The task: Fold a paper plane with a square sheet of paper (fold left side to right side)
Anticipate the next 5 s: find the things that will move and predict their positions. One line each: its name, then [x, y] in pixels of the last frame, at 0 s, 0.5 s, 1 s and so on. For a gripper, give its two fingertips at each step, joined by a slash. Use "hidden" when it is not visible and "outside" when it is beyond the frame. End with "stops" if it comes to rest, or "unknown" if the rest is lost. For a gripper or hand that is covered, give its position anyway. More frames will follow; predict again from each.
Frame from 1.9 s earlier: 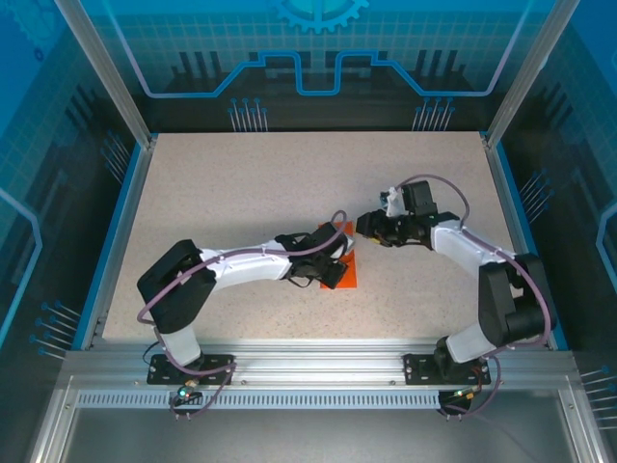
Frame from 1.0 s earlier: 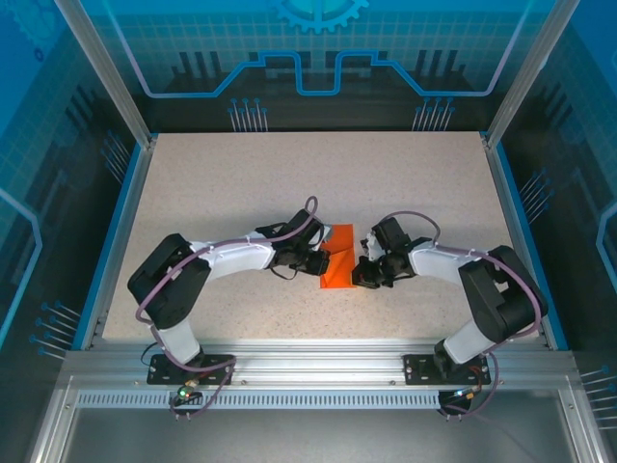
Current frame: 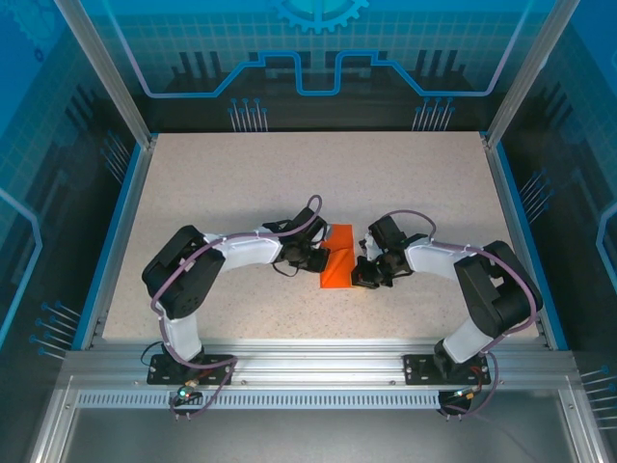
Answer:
robot's right gripper: [354, 284]/[354, 284] [353, 284]/[354, 284] [353, 284]/[353, 284] [353, 284]/[353, 284] [353, 284]/[353, 284] [353, 284]/[353, 284] [343, 265]/[343, 265] [333, 256]/[333, 256] [334, 261]/[334, 261] [338, 264]/[338, 264] [338, 265]/[338, 265]

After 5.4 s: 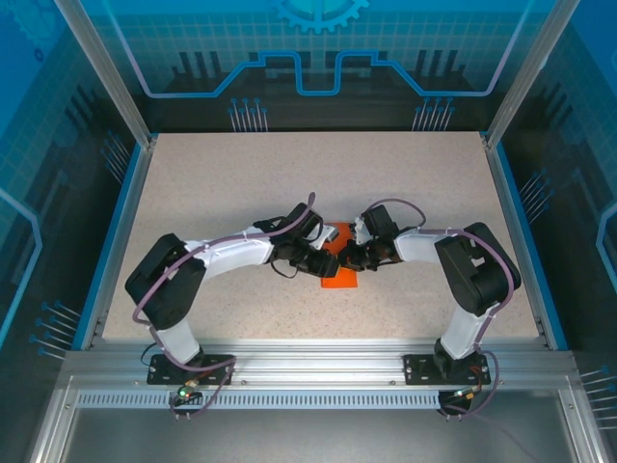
robot's left gripper: [329, 271]/[336, 273] [330, 281]/[336, 282] [325, 283]/[329, 284] stops
robot's right gripper: [338, 265]/[338, 265] [338, 265]/[338, 265] [338, 265]/[338, 265] [339, 264]/[339, 264] [334, 270]/[334, 270] [333, 272]/[333, 272] [334, 273]/[334, 273] [340, 268]/[340, 268] [349, 260]/[349, 260] [358, 253]/[358, 253] [344, 253]/[344, 253]

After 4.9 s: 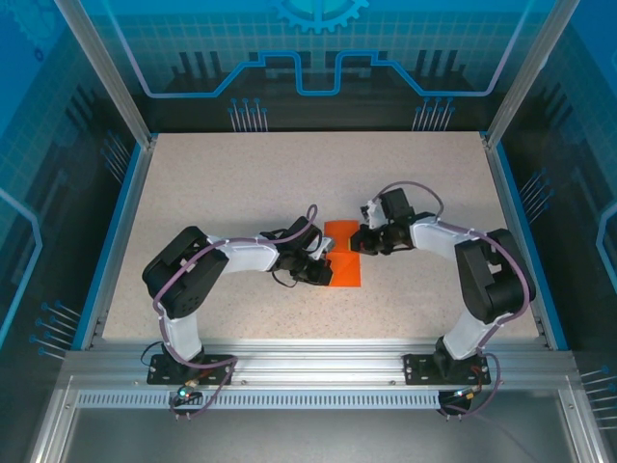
orange paper sheet: [342, 254] [341, 255] [341, 255] [341, 255] [341, 256] [341, 256] [341, 256] [341, 256] [341, 256] [341, 253] [356, 215]
robot's left gripper: [329, 282]/[329, 282] [329, 281]/[329, 281] [335, 277]/[335, 277] [329, 282]/[329, 282] [317, 288]/[317, 288] [302, 269]/[313, 270] [323, 256]/[332, 256] [327, 255]/[329, 255] [325, 254]/[327, 254] [321, 254]/[326, 254] [287, 227]/[309, 220]
robot's right gripper: [350, 248]/[350, 248] [343, 262]/[343, 262] [343, 263]/[343, 263] [343, 263]/[343, 263] [342, 263]/[342, 263] [343, 239]/[352, 240] [358, 253]/[373, 258] [352, 260]/[366, 265] [339, 260]/[350, 265] [335, 260]/[339, 262] [348, 228]/[348, 228]

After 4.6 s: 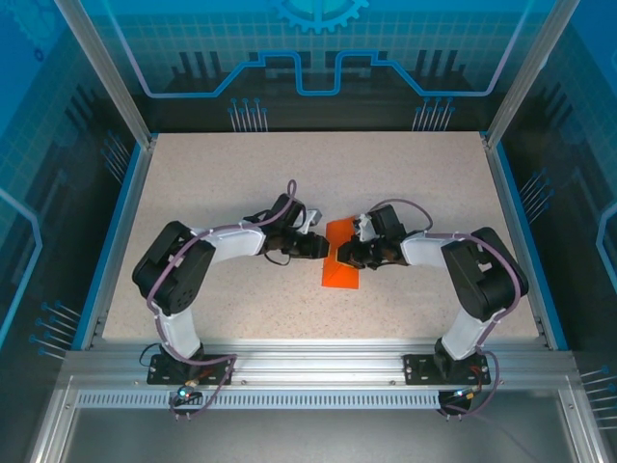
orange paper sheet: [341, 253] [360, 205] [353, 194] [347, 183] [338, 178] [321, 194] [315, 216] [308, 237] [313, 244] [318, 245] [318, 245]
robot's left gripper: [318, 252]/[327, 252] [287, 219]/[307, 212] [316, 197]/[325, 199] [331, 200]/[335, 202] [332, 203]/[332, 204] [320, 215]/[320, 215] [299, 247]/[299, 247] [297, 255]/[297, 255] [313, 258]/[328, 271] [297, 236]/[322, 240] [292, 249]/[311, 244]
robot's right gripper: [336, 259]/[337, 260] [354, 217]/[354, 217] [348, 180]/[348, 180] [337, 184]/[337, 184] [337, 190]/[337, 189] [368, 205]/[382, 206] [411, 224]/[439, 233] [410, 231]/[437, 240] [406, 239]/[431, 249] [386, 243]/[408, 251] [361, 249]/[384, 254]

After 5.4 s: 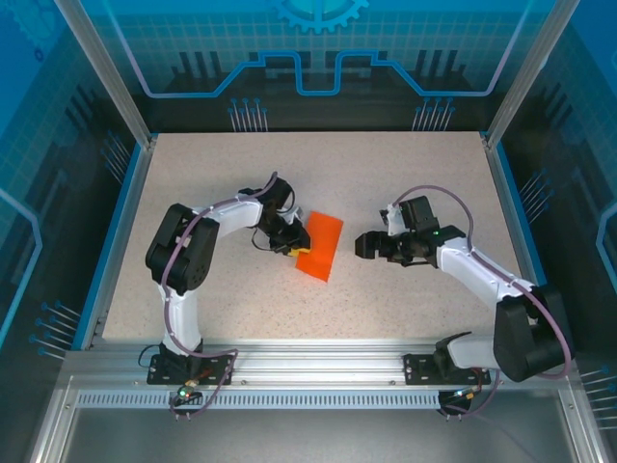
robot's left gripper: [304, 254]/[308, 252] [306, 260]/[307, 260] [313, 263]/[313, 263] [312, 264]/[313, 263] [292, 251]/[301, 245] [323, 239]/[328, 237] [323, 247]/[327, 246] stops
robot's right gripper: [357, 250]/[379, 253] [332, 281]/[353, 267] [312, 299]/[327, 278] [313, 281]/[314, 279] [320, 282]/[320, 282] [318, 283]/[318, 283] [322, 279]/[322, 279] [334, 274]/[334, 274] [339, 271]/[339, 271] stops

